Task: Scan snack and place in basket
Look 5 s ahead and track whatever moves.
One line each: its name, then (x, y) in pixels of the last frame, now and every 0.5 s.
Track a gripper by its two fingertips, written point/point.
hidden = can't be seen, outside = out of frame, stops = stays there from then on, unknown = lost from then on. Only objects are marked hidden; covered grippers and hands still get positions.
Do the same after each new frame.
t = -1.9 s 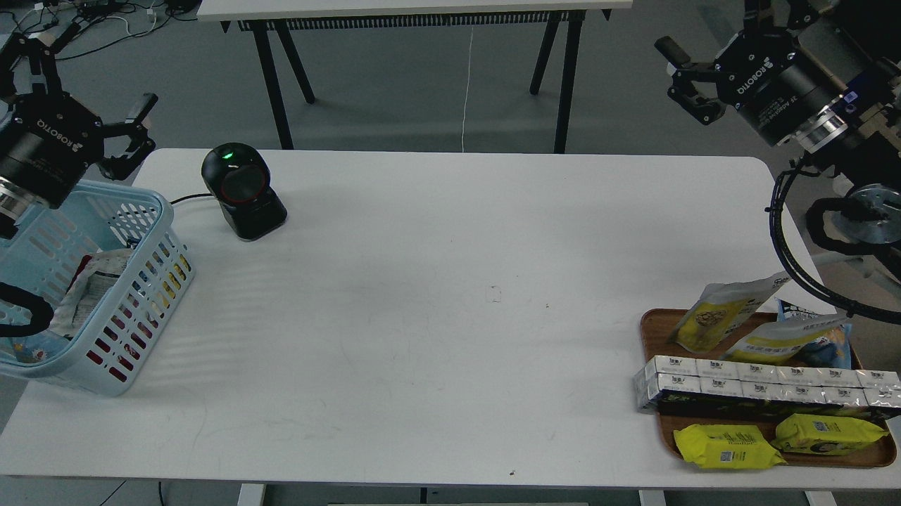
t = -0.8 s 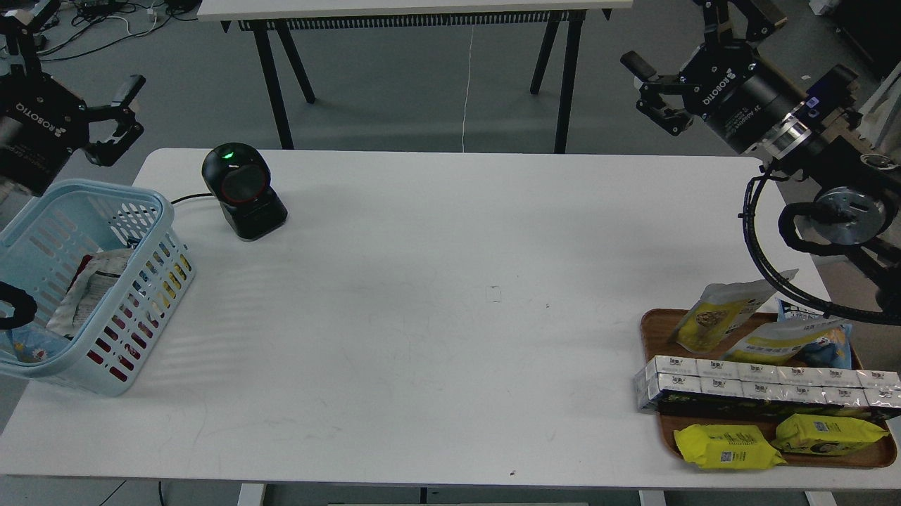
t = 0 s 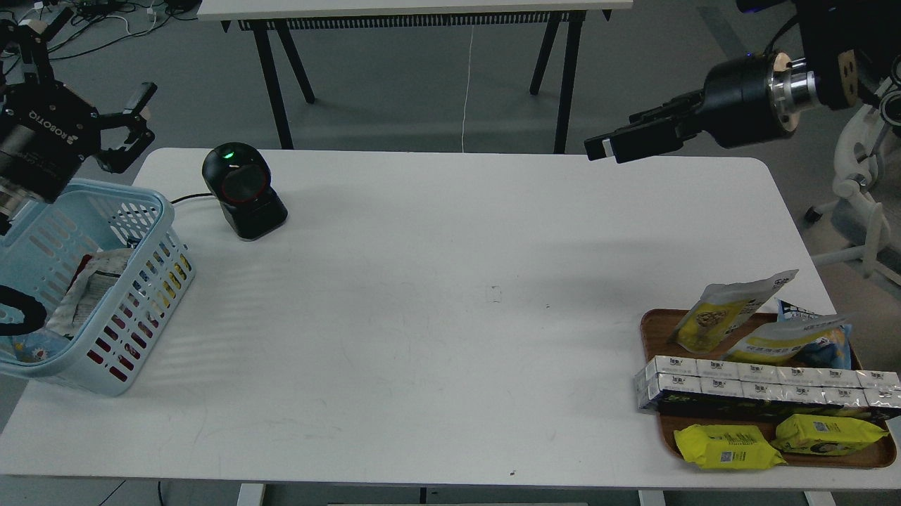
yellow and white snack pouch: (724, 311) (724, 311) (724, 311) (724, 311) (724, 311) (724, 311) (724, 311) (719, 311) (728, 311) (714, 291) (700, 271)
robot's left gripper: (88, 30)/(159, 97) (97, 33)/(168, 99) (107, 37)/(176, 102) (115, 41)/(183, 106) (126, 46)/(193, 109) (125, 49)/(191, 112) (128, 56)/(193, 117) (132, 58)/(196, 118) stops
robot's right gripper: (588, 144)/(629, 125) (714, 192)/(750, 135) (766, 256)/(796, 192) (771, 281)/(799, 219) (756, 300)/(780, 241) (733, 308)/(753, 253) (709, 307)/(722, 271) (712, 305)/(719, 287) (716, 300)/(718, 294) (715, 295)/(715, 294) (714, 277)/(714, 277)

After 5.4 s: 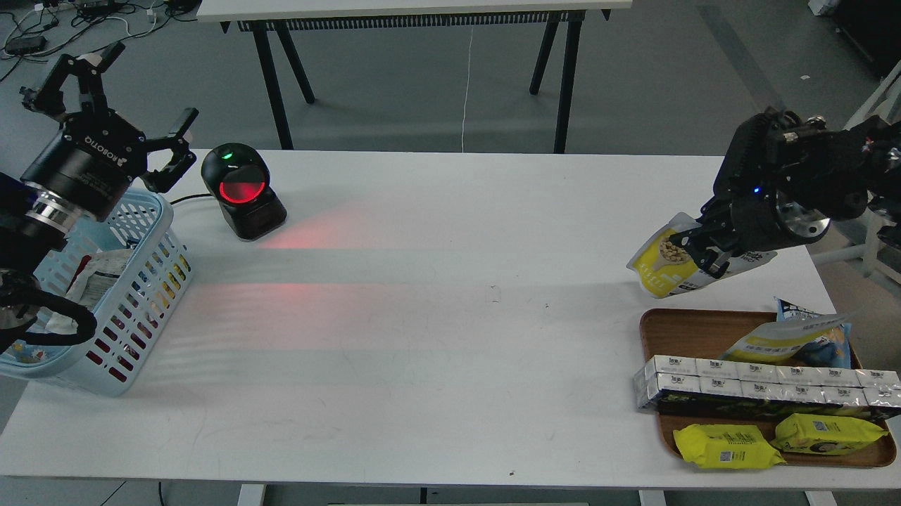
yellow and white snack pouch: (690, 256) (557, 273) (426, 313) (415, 325) stops
robot's left gripper: (137, 61)/(201, 122) (135, 65)/(198, 125) (134, 65)/(197, 125) (134, 64)/(197, 124) (135, 65)/(198, 125) (118, 60)/(183, 119) (43, 5)/(128, 67) outside outside outside/(205, 19) (276, 2)/(269, 42)
robot's right gripper: (686, 244)/(686, 244) (530, 231)/(530, 231) (423, 291)/(423, 291) (408, 337)/(404, 294) (399, 337)/(395, 272) (397, 188)/(425, 134) (540, 50)/(579, 46) (584, 3)/(619, 17) outside/(630, 15) outside/(633, 20) outside

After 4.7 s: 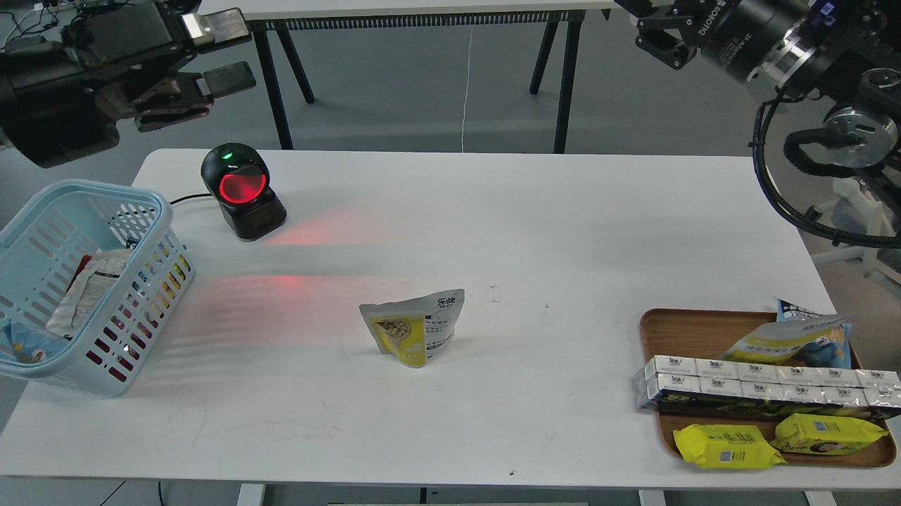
robot's left gripper: (255, 40)/(254, 83) outside/(265, 11) outside outside outside/(195, 23) (155, 33)/(140, 61) (171, 96)/(127, 75) (360, 203)/(327, 153) (425, 284)/(402, 229) (430, 301)/(408, 247) (422, 330)/(405, 285)
robot's right gripper: outside outside outside outside outside outside outside/(611, 11) outside/(612, 22) outside/(621, 30) (674, 9)/(628, 71) (690, 5)/(640, 67)

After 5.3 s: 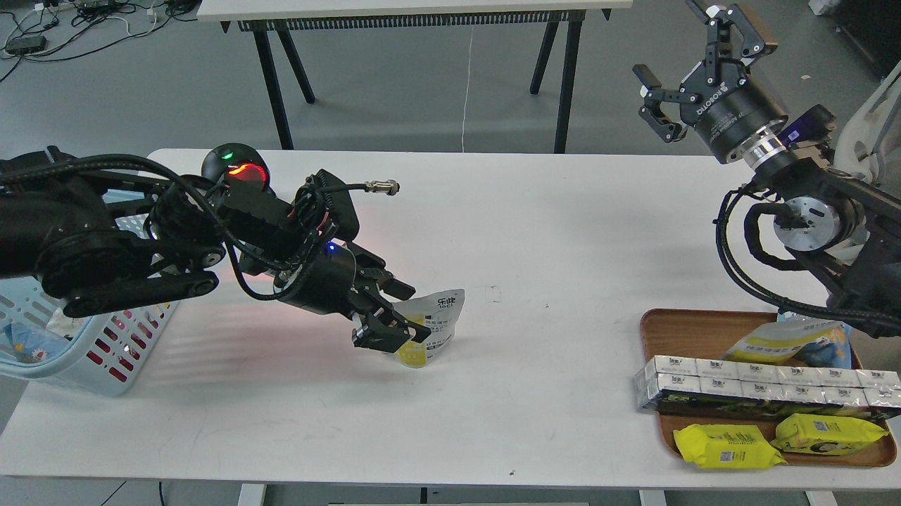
yellow and white snack pouch: (415, 326) (414, 328) (392, 292) (336, 217) (296, 194) (224, 172) (105, 156) (67, 187) (87, 233) stops
robot's left gripper: (422, 333)/(411, 305) (411, 325)/(411, 325) (395, 296)/(395, 296) (326, 201)/(326, 201) (280, 179)/(280, 179) (232, 167)/(232, 167) (68, 150)/(68, 150) (17, 181)/(17, 181) (75, 226)/(75, 226) (82, 239)/(78, 236) (90, 233)/(61, 219)
robot's right gripper: (691, 4)/(641, 67) (696, 3)/(644, 65) (697, 4)/(645, 66) outside/(650, 57) outside/(650, 51) outside/(653, 49) outside/(649, 52) outside/(648, 60) stops

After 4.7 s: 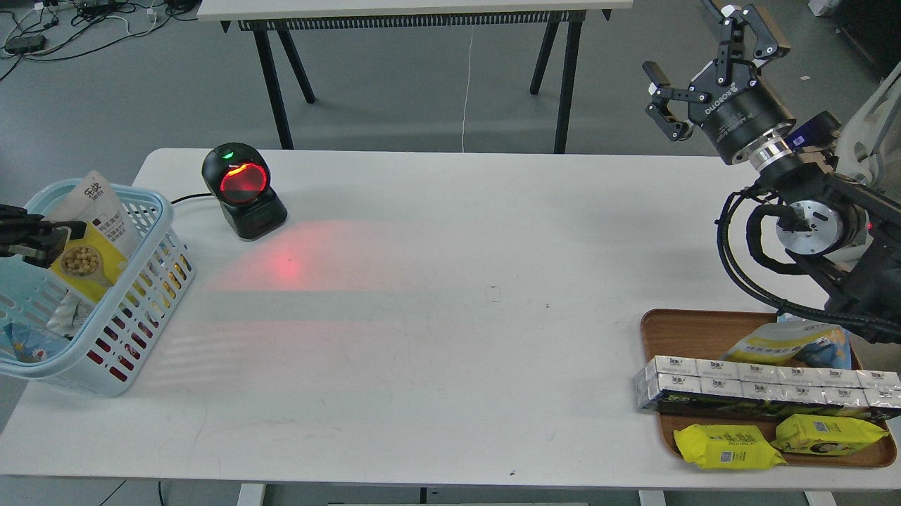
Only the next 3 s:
yellow and white snack pouch: (87, 238) (86, 235) (59, 270) stops
robot's left gripper: (84, 238)/(69, 230) (97, 223)/(48, 200) (108, 89)/(58, 85) outside outside/(232, 67) (247, 30)/(264, 99) (230, 9)/(255, 81)
robot's right gripper: (706, 3)/(650, 63) (707, 2)/(651, 63) (704, 8)/(649, 68) (666, 4)/(614, 68) (638, 9)/(594, 77) (626, 12)/(585, 80) outside/(599, 49)

